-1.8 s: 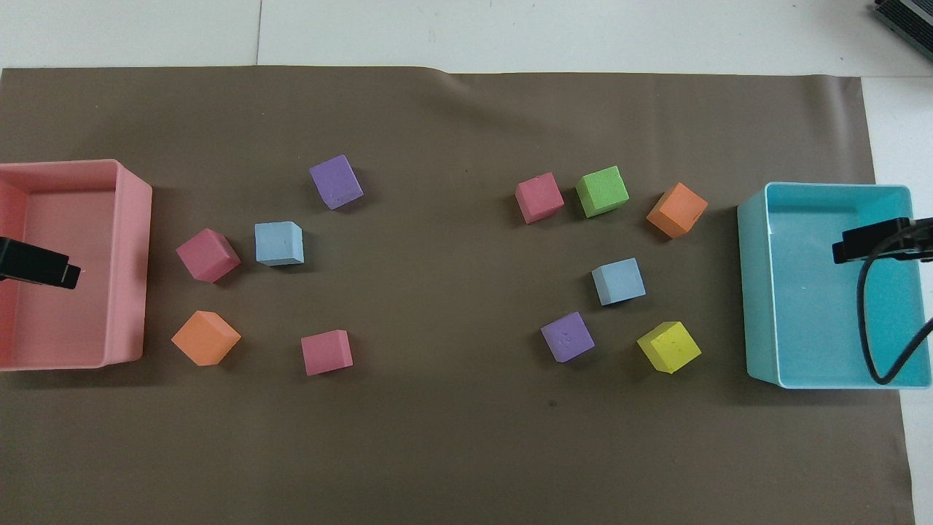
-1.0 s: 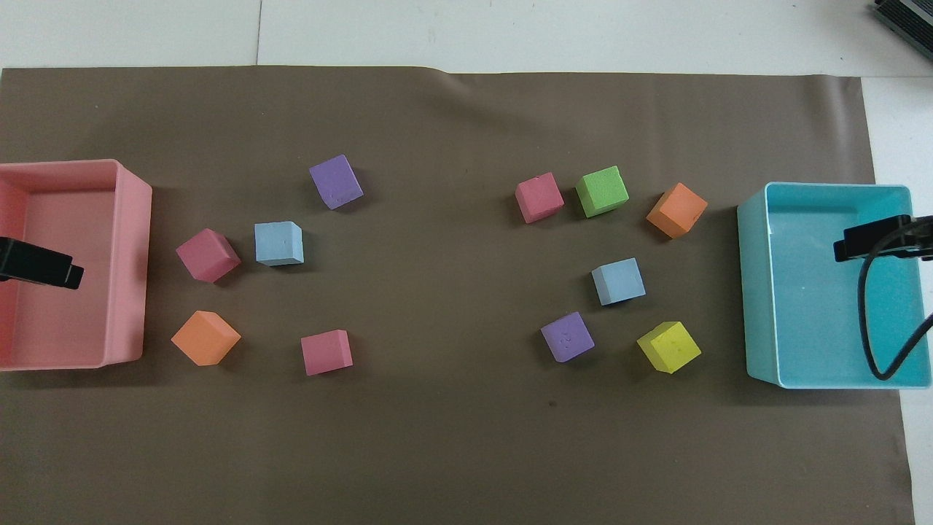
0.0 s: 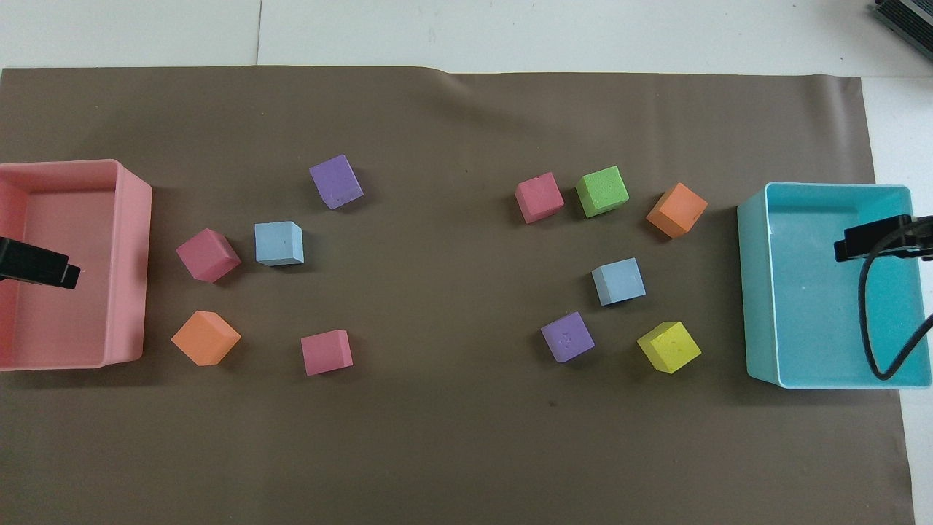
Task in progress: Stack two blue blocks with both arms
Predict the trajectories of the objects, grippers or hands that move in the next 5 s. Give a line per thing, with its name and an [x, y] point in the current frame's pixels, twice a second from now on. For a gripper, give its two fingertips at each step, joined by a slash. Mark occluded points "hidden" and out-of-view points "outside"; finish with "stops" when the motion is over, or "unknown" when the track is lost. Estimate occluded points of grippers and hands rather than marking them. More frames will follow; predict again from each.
robot's right gripper: [923, 249]/[843, 251] [924, 249]/[843, 251] [924, 250]/[843, 251] [924, 250]/[843, 251] [924, 250]/[843, 251] [924, 250]/[843, 251] [924, 250]/[844, 251] [858, 233]/[782, 239] [714, 246]/[650, 251] [671, 263]/[615, 268] [654, 269]/[602, 274]

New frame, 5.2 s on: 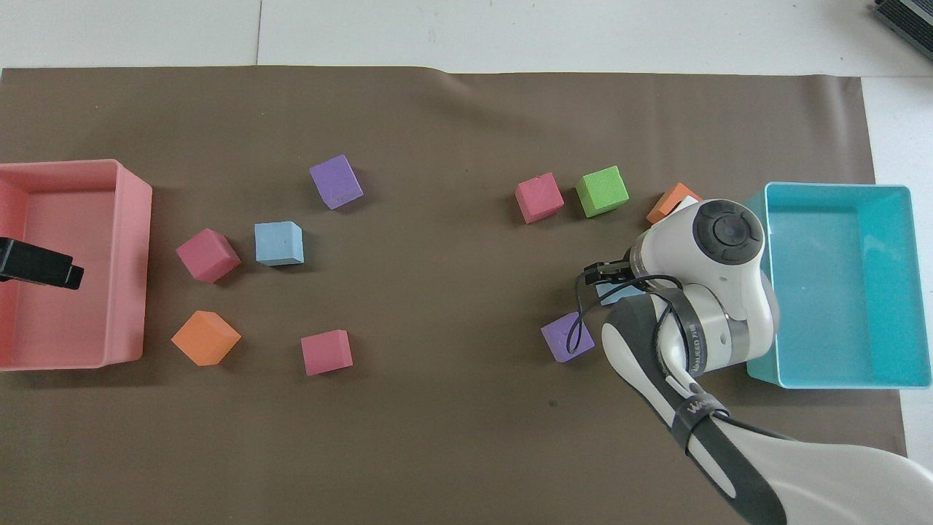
light blue block: [618, 281] [618, 281] [618, 271] [628, 262] [582, 256] hidden [472, 270] [467, 275] [466, 281] stops
robot's right gripper: [648, 271]/[598, 275] [640, 276]/[596, 281] [628, 270]/[597, 272] [644, 258]/[610, 260] [597, 244]/[563, 245] [513, 256]/[481, 254] [488, 265]/[457, 262] [479, 272]/[448, 269] [480, 281]/[450, 279] stops

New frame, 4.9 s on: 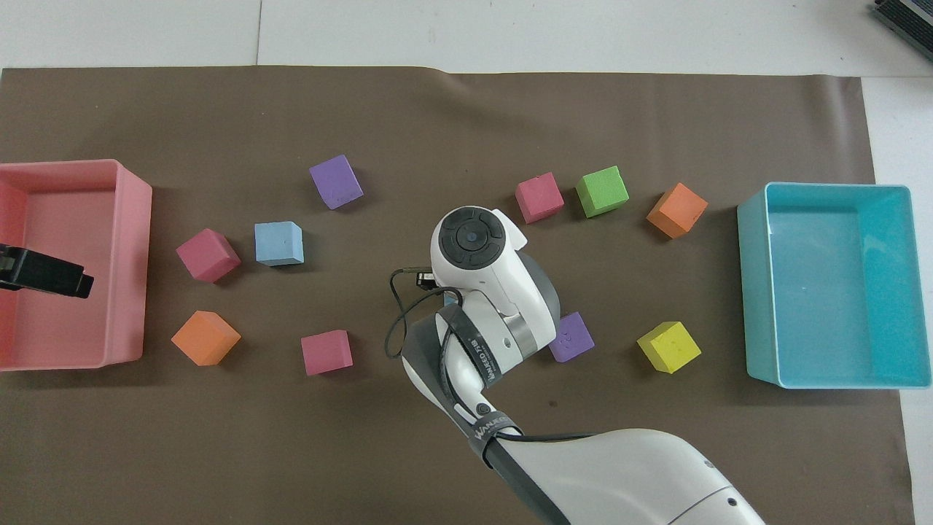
robot's left gripper: [79, 285]/outside [81, 287]/outside [87, 287]/[2, 272] [127, 280]/[47, 262] [174, 265]/[100, 246] [198, 255]/[129, 237] [220, 256]/[151, 240] [249, 248]/[187, 236] [281, 229]/[225, 224] [287, 226]/[233, 221] [290, 230]/[237, 225]
robot's right gripper: [476, 286]/[446, 285] [477, 286]/[446, 284] [488, 281]/[437, 277] [499, 256]/[444, 247] [495, 248]/[442, 238] [498, 245]/[469, 241] [492, 255]/[492, 255] [497, 265]/[496, 265] stops

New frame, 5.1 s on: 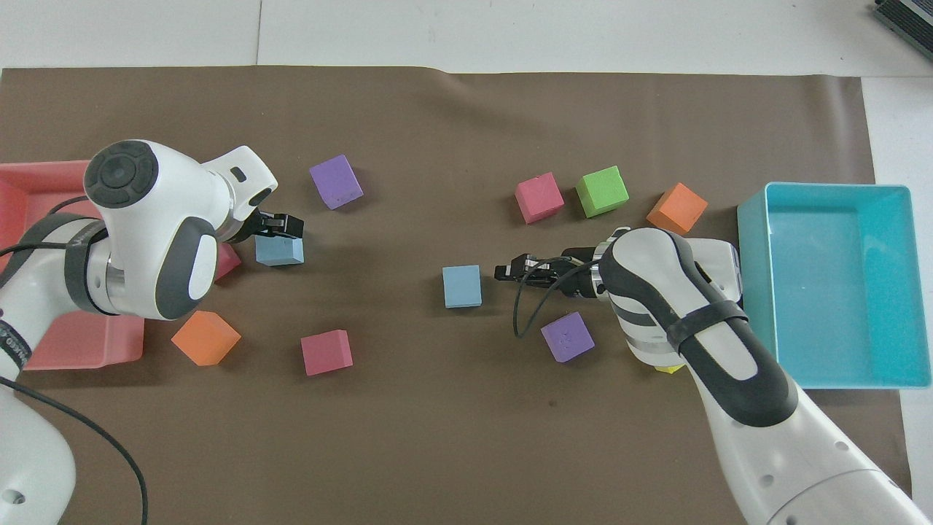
light blue block: [278, 244] [278, 244] [276, 245] [273, 242] [260, 241] [241, 251] [240, 255] [253, 251] [301, 259] [381, 264] [439, 269]
robot's left gripper: [290, 229]/[238, 225] [297, 242]/[247, 238] [293, 241]/[256, 237] [290, 239]/[258, 236] [278, 233]/[244, 230] [254, 247]/[215, 243] [261, 253]/[223, 249] [259, 243]/[219, 240] [311, 254]/[273, 251] [405, 256]/[369, 256] [456, 259]/[421, 260]

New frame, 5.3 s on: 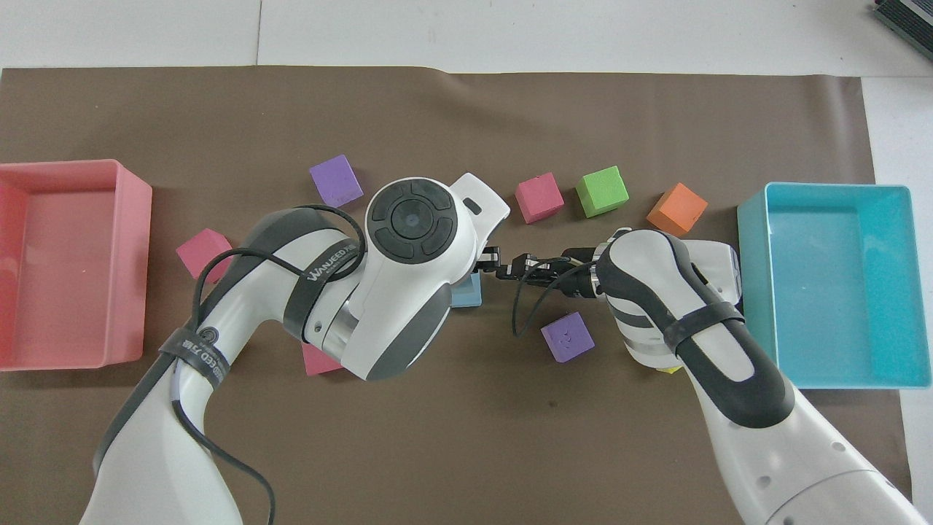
robot's left gripper: [468, 265]/[433, 267] [477, 263]/[443, 265] [479, 268]/[445, 270] [477, 270]/[445, 272] [476, 271]/[443, 273] [477, 272]/[444, 274] [477, 274]/[444, 276] [477, 274]/[444, 276] [483, 274]/[438, 276] [488, 273]/[433, 276] [488, 268]/[430, 272]

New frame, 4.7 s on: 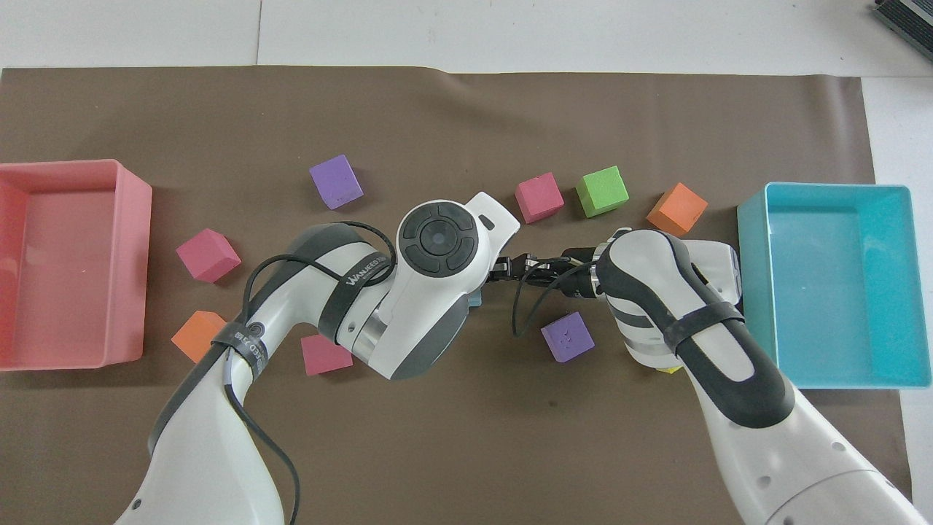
robot's left gripper: [489, 272]/[433, 275] [465, 277]/[403, 282] [352, 280]/[284, 280] [218, 256]/[144, 244] [150, 240]/[66, 225] [151, 251]/[66, 235] [146, 292]/[61, 276] [142, 287]/[57, 271] [132, 284]/[47, 270] stops
robot's right gripper: [498, 272]/[498, 271] [498, 272]/[498, 271] [500, 266]/[499, 266] [525, 258]/[502, 252] [558, 250]/[524, 242] [605, 237]/[558, 234] [696, 231]/[642, 232] [777, 234]/[718, 233] [878, 245]/[806, 244] [905, 240]/[826, 240] [918, 243]/[839, 241]

